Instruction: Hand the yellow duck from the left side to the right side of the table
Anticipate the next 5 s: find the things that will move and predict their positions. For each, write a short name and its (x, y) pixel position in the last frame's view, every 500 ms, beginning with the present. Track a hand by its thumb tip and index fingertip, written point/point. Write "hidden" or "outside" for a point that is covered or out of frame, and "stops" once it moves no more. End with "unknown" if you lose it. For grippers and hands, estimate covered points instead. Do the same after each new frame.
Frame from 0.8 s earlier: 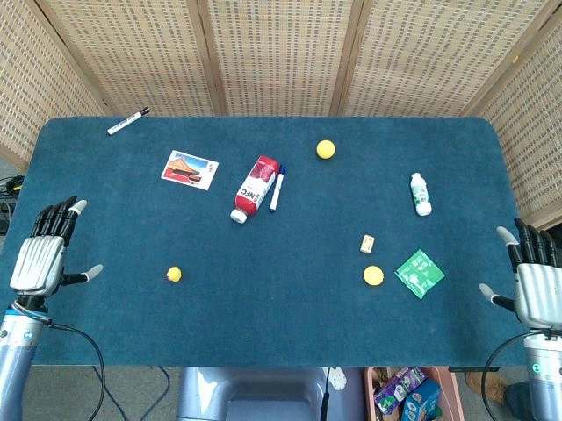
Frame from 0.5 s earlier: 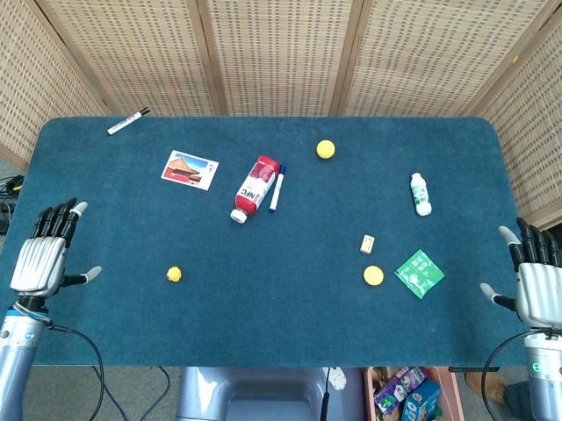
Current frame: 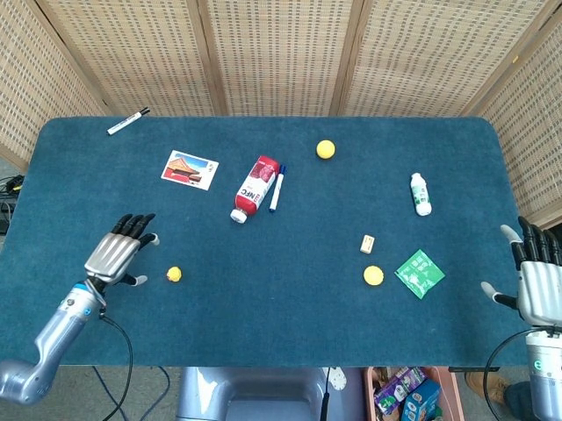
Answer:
small yellow duck: (174, 275) (174, 275) (175, 272) (199, 263) (241, 265) (278, 279) stops
left robot hand: (146, 278)/(157, 242) (169, 277)/(179, 256) (171, 278)/(177, 263) (194, 270)/(201, 255) (235, 270)/(245, 257) (272, 283)/(287, 271) (270, 282)/(298, 259) (219, 262)/(249, 214) (103, 256)/(94, 189) (75, 264)/(54, 196) (87, 270)/(73, 202)
right robot hand: (482, 283)/(501, 226) (484, 282)/(504, 225) (485, 281)/(506, 224) (486, 281)/(507, 224) (487, 281)/(508, 224) (490, 281)/(513, 224) (491, 281)/(514, 224) (478, 285)/(494, 228) (436, 287)/(426, 232) (324, 302)/(289, 269) (284, 289)/(262, 271)

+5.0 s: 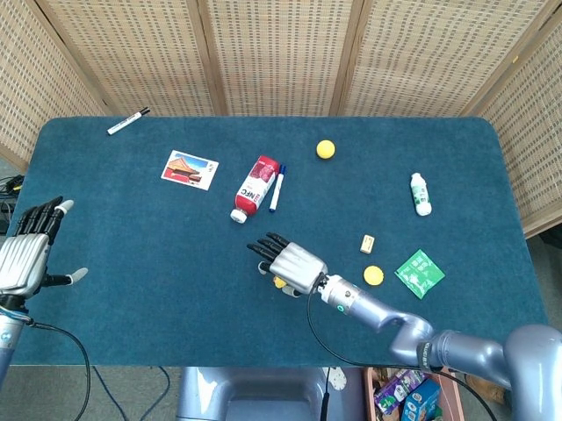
small yellow duck: (280, 281) (281, 281) (282, 281) (281, 279) (283, 281) (287, 277) (335, 265) (366, 265) (369, 274) (373, 277) (373, 277)
left robot hand: (87, 270)/(73, 202) (87, 270)/(74, 202) (88, 270)/(75, 202) (90, 271)/(77, 203) (90, 271)/(78, 203) (91, 272)/(80, 204) (93, 274)/(84, 206) (95, 276)/(87, 208) stops
right robot hand: (284, 289)/(262, 271) (283, 288)/(261, 271) (282, 288)/(261, 271) (288, 284)/(270, 271) (290, 285)/(274, 274) (293, 282)/(278, 270) (341, 271)/(328, 258) (373, 272)/(360, 257) (376, 280)/(363, 265) stops

